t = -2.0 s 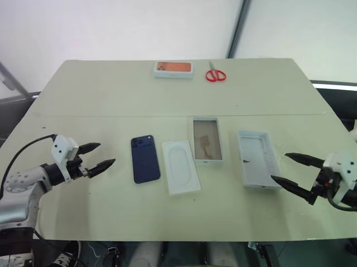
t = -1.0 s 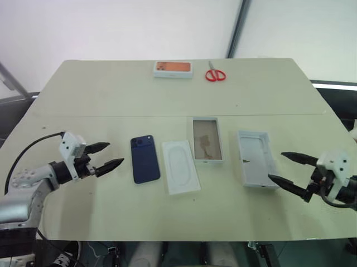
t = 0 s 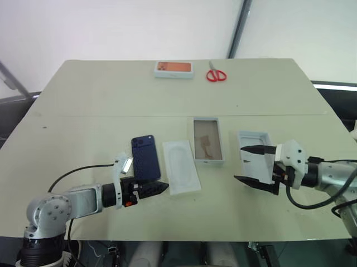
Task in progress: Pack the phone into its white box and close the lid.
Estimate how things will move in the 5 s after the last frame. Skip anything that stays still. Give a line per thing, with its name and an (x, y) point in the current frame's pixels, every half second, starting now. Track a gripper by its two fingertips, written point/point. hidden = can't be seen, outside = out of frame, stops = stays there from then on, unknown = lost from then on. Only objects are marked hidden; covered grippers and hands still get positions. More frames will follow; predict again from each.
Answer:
white tray insert: (181, 167) (182, 167) (187, 164) (170, 145) (167, 130) (166, 122) (176, 130) (184, 139) (191, 147) (192, 152) (192, 152)
white box base: (208, 140) (208, 140) (213, 141) (213, 141) (210, 140) (200, 150) (192, 152) stops
white box lid: (259, 159) (259, 159) (259, 159) (259, 159) (257, 159) (247, 159) stops
left gripper: (158, 181)/(169, 185) (176, 181)/(180, 182) (178, 187)/(180, 188) (165, 167)/(166, 168) (163, 154)/(164, 154) (163, 146)/(165, 147) (171, 154)/(172, 154) (177, 161)/(178, 162) (182, 164)/(184, 165) (178, 158)/(182, 158) (161, 145)/(166, 145)
right gripper: (240, 149)/(234, 176) (239, 147)/(231, 174) (239, 145)/(230, 172) (228, 147)/(221, 174) (214, 157)/(214, 170) (200, 170)/(198, 174) (190, 157)/(189, 182) (223, 150)/(220, 173) (229, 147)/(223, 169) (219, 144)/(215, 162) (196, 140)/(193, 147)

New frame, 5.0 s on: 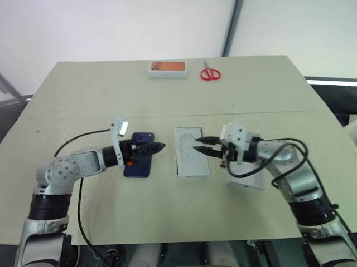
left gripper: (161, 145)/(166, 145) (139, 141)/(152, 147) (143, 142)/(155, 149) (143, 139)/(156, 145) (146, 140)/(158, 145) (146, 140)/(158, 145) (147, 140)/(159, 145) stops
right gripper: (196, 140)/(193, 147) (182, 151)/(182, 153) (185, 149)/(185, 150) (190, 150)/(189, 151) (186, 148)/(185, 150) (185, 156)/(185, 158) (184, 164)/(184, 165) (184, 158)/(183, 160) (187, 156)/(186, 157) (188, 169)/(187, 170) (186, 147)/(186, 149)

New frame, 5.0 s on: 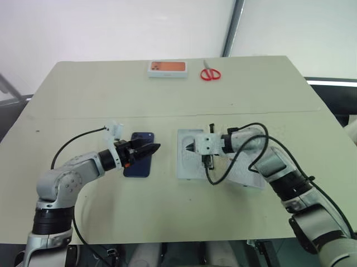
dark blue phone: (140, 154) (140, 154) (140, 154) (140, 154) (142, 153) (146, 152) (144, 152) (146, 150) (143, 142) (144, 138) (146, 138)
left gripper: (148, 140)/(161, 145) (147, 140)/(159, 145) (125, 144)/(129, 144) (129, 155)/(134, 152) (136, 155)/(142, 152) (142, 157)/(148, 154) (146, 162)/(150, 159) (147, 162)/(150, 161) (145, 154)/(147, 152) (151, 149)/(152, 147) (153, 149)/(155, 148)
right gripper: (186, 147)/(186, 149) (185, 149)/(185, 150) (155, 142)/(155, 144) (155, 150)/(155, 152) (155, 150)/(155, 152) (156, 150)/(156, 152) (156, 150)/(156, 152) (156, 150)/(156, 152) (154, 135)/(153, 145) (185, 161)/(185, 183) (188, 168)/(188, 185)

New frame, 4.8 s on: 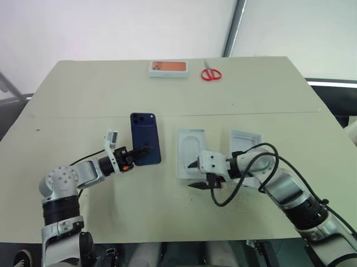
dark blue phone: (146, 139) (148, 138) (147, 136) (145, 130) (149, 134) (160, 148) (170, 157) (172, 157) (172, 157) (173, 157) (175, 158)
white tray insert: (193, 153) (193, 153) (188, 153) (180, 154) (178, 158) stops
white box base: (193, 154) (193, 154) (188, 154) (180, 155) (178, 159) stops
left gripper: (152, 150)/(154, 148) (155, 149)/(156, 147) (154, 148)/(156, 146) (152, 141)/(154, 140) (155, 145)/(157, 143) (166, 159)/(168, 158) (176, 169)/(178, 167) (180, 166)/(183, 164) (181, 166)/(186, 164) (176, 166)/(182, 164) (171, 165)/(177, 163)
right gripper: (187, 167)/(187, 185) (189, 169)/(189, 184) (185, 171)/(183, 179) (176, 173)/(175, 183) (173, 176)/(172, 186) (190, 168)/(188, 178) (204, 160)/(202, 169) (204, 157)/(202, 166) (200, 156)/(198, 165) (197, 154)/(195, 163) (196, 153)/(194, 161)

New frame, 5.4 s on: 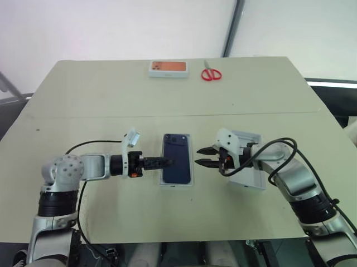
dark blue phone: (176, 159) (177, 159) (179, 159) (200, 162) (217, 164) (221, 165) (222, 166) (221, 166) stops
white tray insert: (176, 159) (177, 159) (179, 159) (200, 162) (217, 164) (221, 165) (222, 166) (221, 166) stops
white box base: (176, 160) (177, 160) (179, 160) (200, 162) (217, 165) (222, 166) (222, 166) (221, 166) stops
white box lid: (247, 160) (247, 160) (248, 160) (256, 163) (266, 165) (269, 165) (272, 165) (275, 165) (275, 164) stops
left gripper: (169, 164)/(175, 162) (165, 162)/(168, 161) (164, 163)/(165, 162) (183, 165)/(184, 164) (199, 166)/(201, 164) (204, 167)/(205, 166) (198, 162)/(199, 162) (186, 153)/(188, 153) (167, 145)/(173, 156) (158, 144)/(165, 164) (160, 147)/(165, 170)
right gripper: (196, 152)/(194, 161) (197, 154)/(195, 161) (197, 157)/(196, 160) (215, 160)/(215, 162) (232, 163)/(232, 165) (237, 164)/(236, 166) (240, 166)/(239, 168) (242, 169)/(242, 171) (255, 157)/(244, 164) (262, 157)/(247, 170) (259, 160)/(245, 174)

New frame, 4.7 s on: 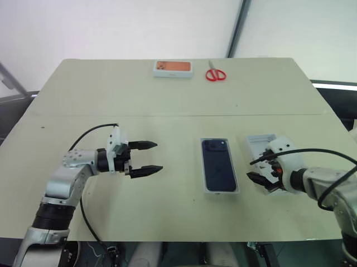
white box lid: (273, 164) (272, 163) (254, 142) (231, 115) (198, 135) (186, 154) (187, 158) (194, 160) (202, 163) (210, 166) (214, 165)
left gripper: (158, 145)/(163, 167) (162, 149)/(166, 172) (161, 146)/(167, 168) (160, 141)/(167, 160) (161, 133)/(171, 151) (162, 139)/(171, 154) (177, 155)/(179, 159) (181, 159)/(182, 161) (183, 160)/(184, 162) (184, 161)/(185, 163) (191, 163)/(192, 164)
right gripper: (261, 158)/(247, 174) (257, 162)/(243, 175) (241, 147)/(233, 153) (223, 127)/(220, 126) (195, 146)/(193, 145) (183, 161)/(181, 159) (184, 161)/(182, 160) (198, 157)/(196, 156) (214, 152)/(212, 152) (230, 147)/(229, 149) (229, 151)/(227, 154)

